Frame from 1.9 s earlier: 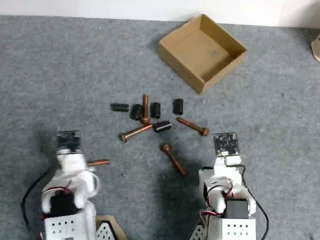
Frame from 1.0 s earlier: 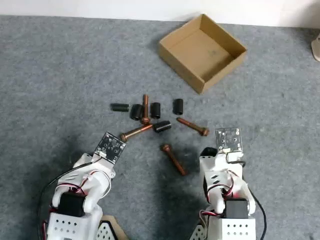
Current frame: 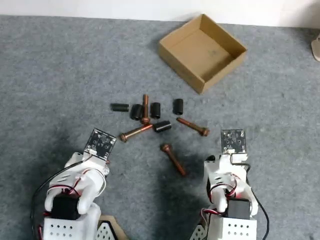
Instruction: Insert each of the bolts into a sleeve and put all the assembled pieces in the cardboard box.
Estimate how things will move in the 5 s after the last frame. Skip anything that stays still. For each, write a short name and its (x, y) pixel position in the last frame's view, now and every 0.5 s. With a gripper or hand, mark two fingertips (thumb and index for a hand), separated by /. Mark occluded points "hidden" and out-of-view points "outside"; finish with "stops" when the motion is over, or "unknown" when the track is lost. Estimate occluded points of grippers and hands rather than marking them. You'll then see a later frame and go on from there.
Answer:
left gripper: (82, 159)/(86, 160) (76, 156)/(80, 156) (74, 153)/(78, 152) (75, 157)/(78, 154) (67, 158)/(68, 153) (69, 161)/(70, 156) (69, 154)/(70, 146) (82, 160)/(95, 134) (82, 163)/(90, 133) (80, 164)/(86, 131) (79, 162)/(85, 127)
right gripper: (210, 156)/(214, 156) (209, 147)/(217, 146) (200, 141)/(209, 140) (196, 144)/(205, 142) (195, 145)/(205, 143) (194, 148)/(203, 146) (191, 136)/(201, 134) (191, 136)/(201, 134) (192, 153)/(201, 150) (193, 163)/(202, 161) (193, 166)/(202, 163)

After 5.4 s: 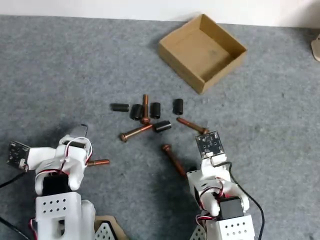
copper bolt: (92, 164) (92, 164) (92, 164) (92, 164) (92, 164) (92, 164) (92, 164) (91, 164) (91, 165) (93, 158) (104, 146)
left gripper: (78, 160)/(85, 125) (81, 165)/(85, 136) (82, 169)/(86, 143) (83, 171)/(85, 148) (83, 172)/(85, 153) (83, 171)/(85, 155) (84, 171)/(85, 158) (83, 169)/(84, 160) (83, 166)/(83, 161) (85, 158)/(87, 153) (96, 144)/(100, 140)

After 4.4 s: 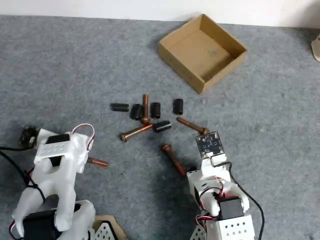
copper bolt: (91, 160) (102, 148) (113, 137) (121, 128) (116, 128) (116, 132) (115, 132) (115, 132) (105, 128) (99, 124) (95, 122)
left gripper: (83, 161)/(85, 156) (94, 147)/(97, 142) (106, 134)/(109, 130) (114, 124)/(117, 120) (110, 124)/(115, 121) (110, 127)/(115, 124) (110, 127)/(114, 124) (110, 127)/(114, 124) (99, 123)/(103, 120) (92, 120)/(97, 116) (89, 116)/(94, 113)
right gripper: (193, 167)/(202, 165) (193, 167)/(202, 165) (193, 167)/(202, 165) (193, 167)/(202, 165) (192, 161)/(201, 158) (189, 149)/(197, 144) (179, 153)/(187, 145) (169, 157)/(178, 146) (165, 146)/(170, 130) (163, 140)/(165, 123) (162, 137)/(163, 121)

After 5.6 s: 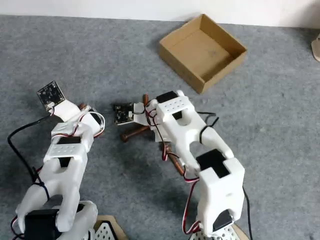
copper bolt: (91, 119) (95, 121) (97, 122) (100, 123) (109, 123) (116, 120) (124, 117) (134, 118) (140, 115) (144, 112) (152, 118)
left gripper: (85, 112)/(90, 109) (88, 114)/(93, 110) (91, 115)/(96, 112) (94, 115)/(99, 112) (102, 115)/(107, 111) (110, 111)/(116, 108) (118, 108)/(125, 105) (127, 109)/(134, 106) (133, 107)/(140, 104) (138, 105)/(146, 101) (146, 110)/(154, 107)
right gripper: (161, 133)/(161, 119) (158, 128)/(161, 119) (156, 127)/(162, 120) (158, 136)/(165, 128) (162, 144)/(170, 138) (163, 144)/(171, 138) (164, 143)/(172, 139) (163, 141)/(172, 136) (160, 140)/(169, 135) stops

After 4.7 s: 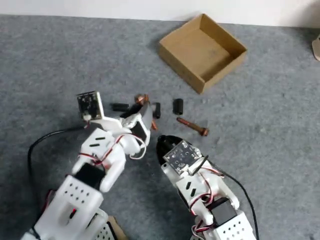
copper bolt: (147, 113) (155, 121) (156, 125) (154, 126) (153, 126) (155, 129) (159, 134) (164, 143) (167, 146) (171, 146) (176, 145)
black sleeve: (166, 142) (166, 142) (166, 143) (165, 143) (165, 144) (166, 144) (167, 143) (166, 145) (166, 145) (170, 144) (175, 144)
left gripper: (141, 105)/(149, 102) (149, 114)/(157, 111) (150, 118)/(158, 115) (148, 119)/(156, 116) (147, 119)/(155, 116) (150, 123)/(158, 120) (154, 128)/(162, 125) (159, 136)/(166, 133) (157, 134)/(181, 141) (152, 131)/(179, 138) (146, 129)/(174, 133)
right gripper: (158, 140)/(168, 136) (158, 140)/(168, 136) (158, 141)/(168, 136) (158, 141)/(168, 136) (158, 142)/(168, 136) (159, 142)/(168, 136) (160, 141)/(169, 136) (160, 143)/(170, 136) (159, 143)/(169, 136) (163, 143)/(172, 137) (168, 143)/(177, 138)

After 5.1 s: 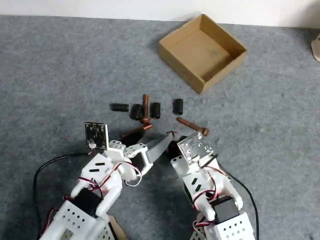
copper bolt: (177, 145) (177, 142) (185, 110) (187, 82) (191, 62) (195, 56) hidden hidden hidden (178, 89) (183, 89)
black sleeve: (175, 143) (176, 143) (183, 108) (186, 81) (189, 65) hidden hidden hidden hidden hidden hidden
black sleeve: (178, 106) (178, 106) (178, 106) (178, 106) (178, 106) (178, 106) (178, 106) (178, 106) (176, 107) (165, 113) (165, 113)
cardboard box: (202, 53) (202, 53) (202, 53) (202, 53) (202, 53) (202, 53) (203, 52) (206, 58) (206, 67) (188, 70) (188, 70)
right gripper: (169, 143)/(178, 138) (170, 144)/(179, 139) (178, 109)/(187, 105) (181, 82)/(190, 78) (186, 62)/(195, 59) (191, 56)/(199, 52) (195, 64)/(205, 59) (194, 72)/(209, 67) (188, 78)/(205, 73) (171, 76)/(189, 73) (178, 70)/(194, 67)
human hand: outside outside outside outside outside (291, 238)/(274, 235) (280, 239)/(260, 231) outside outside outside (220, 239)/(189, 230)

